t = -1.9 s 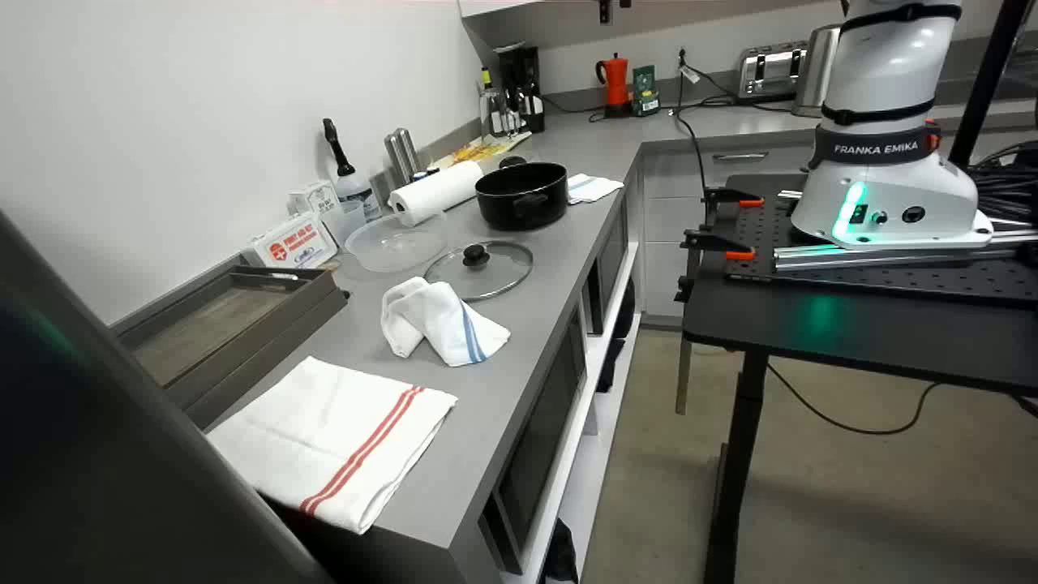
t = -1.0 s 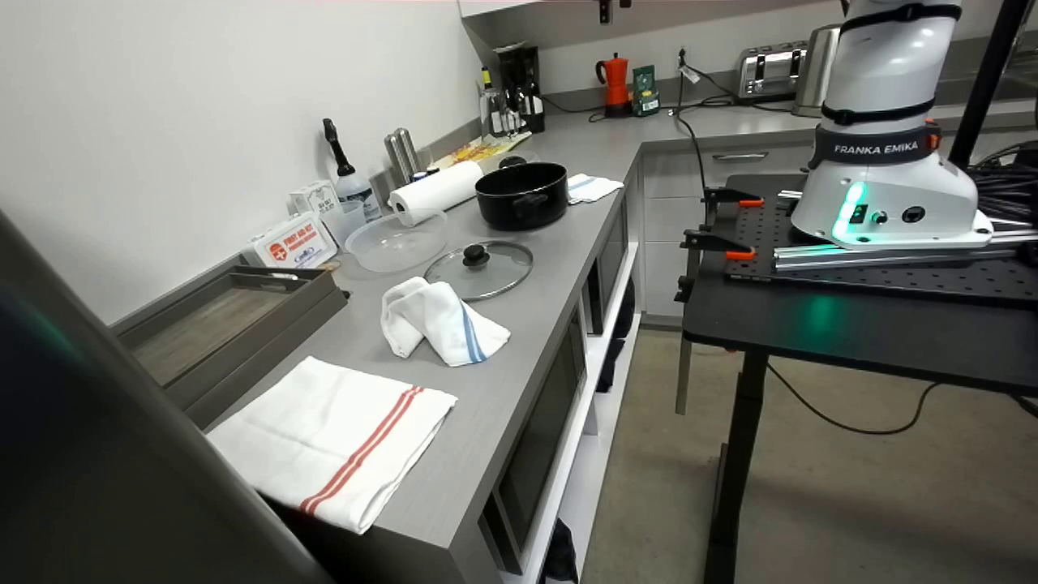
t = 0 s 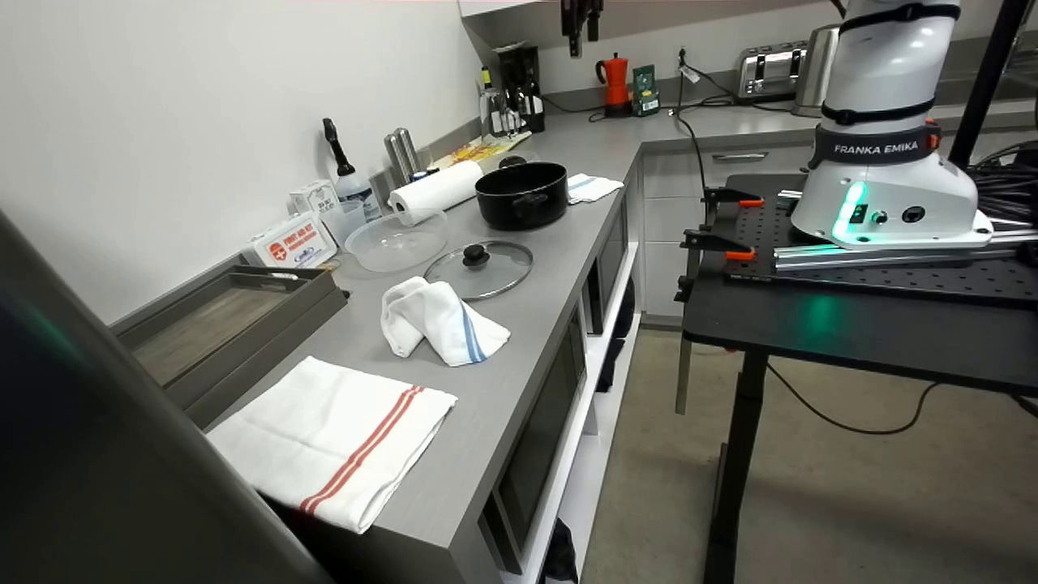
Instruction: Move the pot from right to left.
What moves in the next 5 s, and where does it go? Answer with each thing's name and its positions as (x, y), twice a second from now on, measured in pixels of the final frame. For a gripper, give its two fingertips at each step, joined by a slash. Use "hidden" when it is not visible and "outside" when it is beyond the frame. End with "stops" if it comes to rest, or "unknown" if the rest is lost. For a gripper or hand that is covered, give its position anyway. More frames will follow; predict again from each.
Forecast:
gripper: (592, 40)/(576, 58) (555, 71)/(542, 85) (526, 85)/(519, 98) (497, 102)/(491, 113) (484, 128)/(474, 138) (483, 159)/(468, 171) (488, 175)/(472, 189) (494, 187)/(478, 202) (491, 199)/(481, 209) (487, 205)/(485, 207) (484, 207)/(484, 208)

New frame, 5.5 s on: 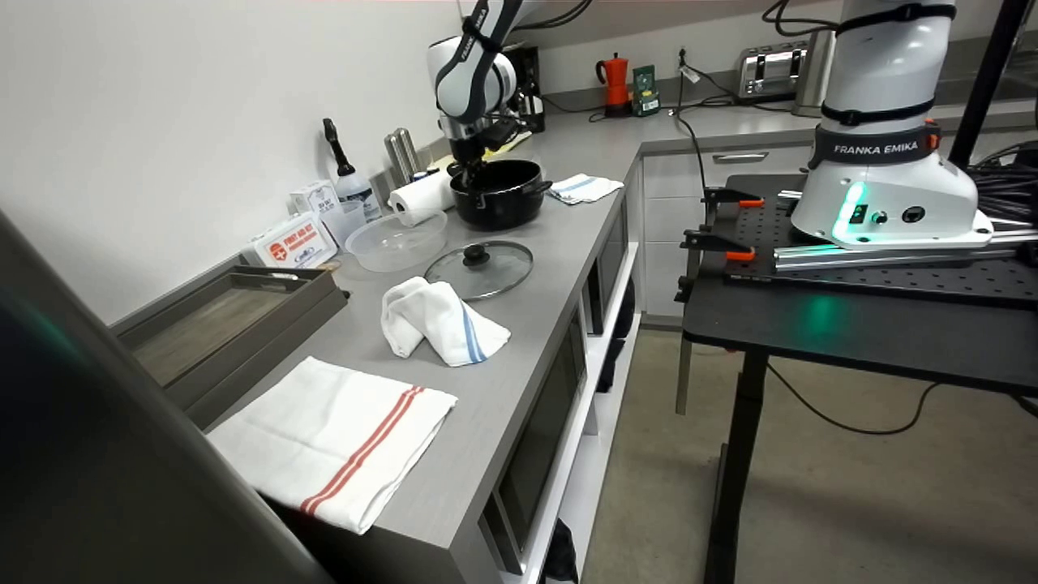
black cooking pot: (498, 193) (488, 163) (475, 143) (453, 153) (439, 167) (423, 184) (407, 201) (393, 217) (381, 234) (375, 253) (375, 265)
gripper: (482, 206)/(481, 207) (475, 177)/(475, 177) (468, 159)/(467, 160) (459, 171)/(459, 172) (453, 186)/(453, 187) (448, 203)/(449, 204) (441, 218)/(442, 218) (433, 227)/(434, 227) (434, 240)/(436, 241) (438, 256)/(440, 256) (442, 264)/(444, 264)

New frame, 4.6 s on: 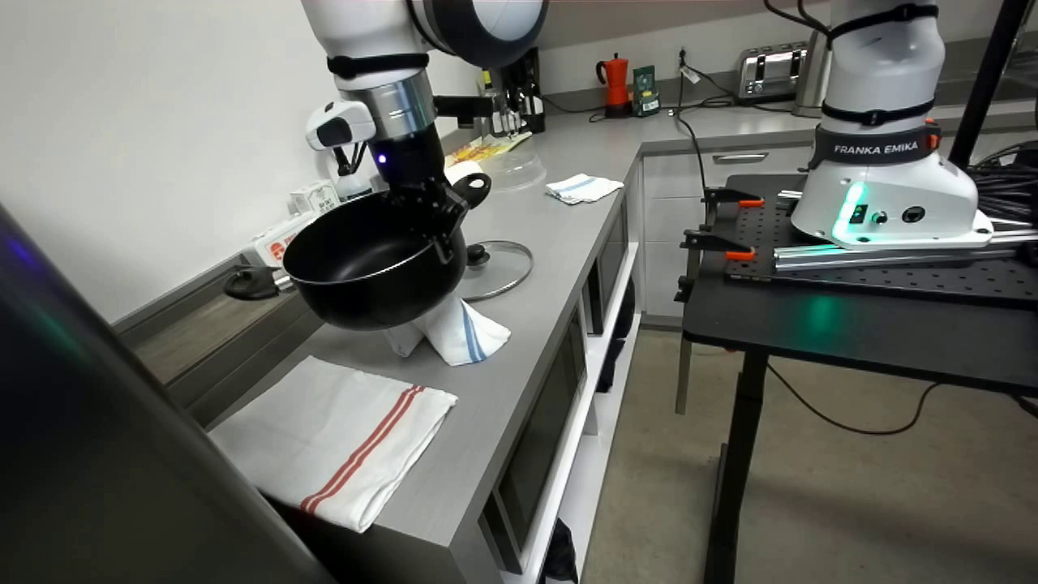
black cooking pot: (375, 258) (375, 266) (383, 273) (387, 305) (373, 326) (353, 354) (341, 378) (335, 387) (329, 392) (323, 395) (321, 396)
gripper: (440, 259)/(442, 260) (442, 264)/(444, 264) (448, 270)/(450, 270) (451, 305)/(453, 305) (436, 323)/(438, 324) (417, 356)/(419, 357) (406, 380)/(407, 381) (395, 392)/(396, 393) (388, 403)/(389, 403) (378, 410)/(380, 411) (381, 416)/(387, 420)

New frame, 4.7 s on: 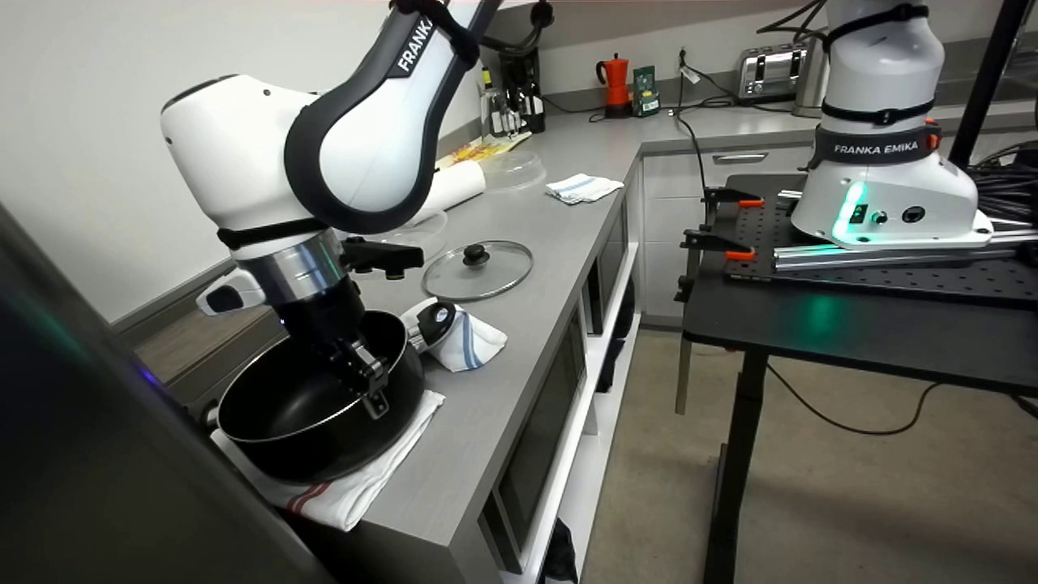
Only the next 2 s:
gripper: (377, 412)/(379, 413) (385, 420)/(399, 429) (373, 415)/(409, 436) (337, 408)/(380, 433) (306, 374)/(351, 400)

